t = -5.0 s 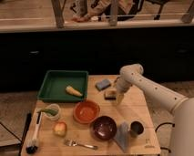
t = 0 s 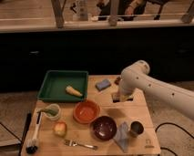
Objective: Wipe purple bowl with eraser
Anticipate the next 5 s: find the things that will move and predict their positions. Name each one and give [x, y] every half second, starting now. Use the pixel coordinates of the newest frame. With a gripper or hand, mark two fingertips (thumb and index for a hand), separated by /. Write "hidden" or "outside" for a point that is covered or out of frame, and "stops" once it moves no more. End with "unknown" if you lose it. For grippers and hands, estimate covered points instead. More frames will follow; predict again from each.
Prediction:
wooden eraser with black felt: [122, 97] [121, 101] [119, 105] [117, 110] [116, 114] [114, 118] [112, 122] [111, 125] [110, 127] [109, 128] [108, 129]
human hand on the right: [126, 13]/[128, 16] [125, 13]/[128, 16] [125, 14]/[127, 16] [125, 14]/[127, 16] [124, 14]/[127, 16] [124, 14]/[126, 17] [124, 14]/[126, 17] [123, 14]/[125, 17] [123, 14]/[125, 17] [122, 14]/[124, 17] [120, 15]/[122, 18]
robot's right gripper: [120, 98]/[120, 97] [119, 101]/[119, 100] [117, 105]/[117, 104] [113, 109]/[113, 108] [111, 114]/[110, 112] [110, 117]/[109, 116] [109, 122]/[109, 121] [108, 125]/[108, 123] [107, 127]/[107, 126] [106, 128]/[106, 127] [106, 129]/[105, 128]

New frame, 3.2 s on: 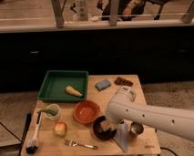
wooden eraser with black felt: [112, 124] [111, 126] [110, 127] [109, 129] [108, 128] [105, 124] [101, 124] [100, 129] [107, 133] [109, 125] [100, 122]
human hand on the left: [100, 4]/[99, 8] [100, 4]/[99, 8] [100, 4]/[99, 7] [99, 4]/[98, 7] [97, 4]/[96, 6] outside outside outside outside [96, 3]/[94, 6] [95, 2]/[94, 5]
human hand on the right: [123, 14]/[125, 17] [123, 14]/[125, 17] [123, 14]/[125, 17] [121, 14]/[123, 17] [118, 15]/[119, 18] [93, 16]/[93, 20] [74, 18]/[73, 21] [69, 19]/[67, 22] [70, 19]/[68, 21] [86, 19]/[84, 21] [111, 15]/[111, 18]
robot's right gripper: [109, 123]/[108, 122] [108, 126]/[107, 125] [107, 127]/[106, 126] [106, 128]/[105, 127] [106, 128]/[106, 127] [105, 124]/[104, 123] [98, 122]/[97, 121] [97, 129]/[96, 128] [107, 132]/[106, 131] [107, 125]/[106, 124] [98, 121]/[97, 120]

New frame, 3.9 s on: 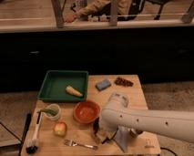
wooden eraser with black felt: [106, 134] [110, 126] [102, 122] [101, 127] [104, 133] [103, 126] [102, 122] [101, 130] [105, 136] [108, 130] [105, 124]
human hand on the left: outside [96, 4]/[95, 7] [95, 2]/[94, 5] [97, 2]/[95, 5] [99, 1]/[98, 4] [101, 1]/[100, 4] [103, 1]/[101, 3] outside [103, 2]/[102, 5] [103, 5]/[102, 9] [103, 5]/[102, 9]
human hand on the right: [66, 19]/[64, 21] [85, 19]/[82, 21] [105, 16]/[105, 19] [119, 14]/[120, 16] [122, 13]/[124, 15] [119, 12]/[120, 15] [117, 11]/[117, 14] [117, 12]/[118, 15] [119, 12]/[121, 15] [129, 14]/[131, 16] [132, 13]/[135, 15]
robot's right gripper: [104, 133]/[103, 132] [108, 126]/[107, 125] [100, 121]/[99, 120] [95, 128]/[94, 127] [103, 134]/[102, 133] [105, 126]/[104, 125] [98, 121]/[97, 120] [96, 128]/[95, 127] [103, 135]/[102, 134] [106, 130]/[105, 129] [102, 124]/[101, 123]

